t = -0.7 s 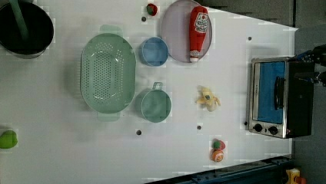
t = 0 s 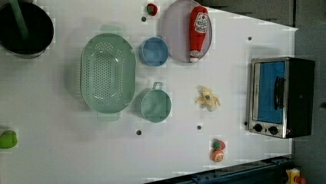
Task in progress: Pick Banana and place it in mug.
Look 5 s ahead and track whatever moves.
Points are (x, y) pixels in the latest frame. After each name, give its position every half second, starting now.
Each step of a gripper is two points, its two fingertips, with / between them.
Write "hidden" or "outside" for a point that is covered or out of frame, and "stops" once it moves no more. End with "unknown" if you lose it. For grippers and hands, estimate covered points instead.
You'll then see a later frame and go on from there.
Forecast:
yellow peeled toy banana: (208, 99) (208, 99) (208, 99) (208, 99) (208, 98) (209, 96) (225, 96) (268, 96) (256, 102) (236, 108) (197, 107)
black two-finger gripper: outside (237, 94)/(250, 110) (225, 92)/(239, 106) (209, 90)/(223, 101) (200, 92)/(213, 101) (201, 94)/(210, 100) (216, 95)/(225, 101) (257, 95)/(267, 103) (243, 102)/(254, 111) (223, 108)/(234, 116) (186, 105)/(197, 114)

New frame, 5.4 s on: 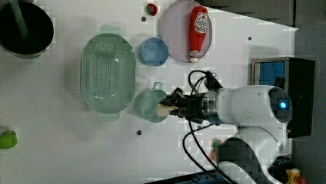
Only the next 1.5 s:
yellow peeled toy banana: (169, 106) (162, 106) (156, 105) (152, 105)
black two-finger gripper: (159, 103)/(170, 113) (161, 101)/(174, 114) (163, 99)/(177, 115) (164, 98)/(179, 115)

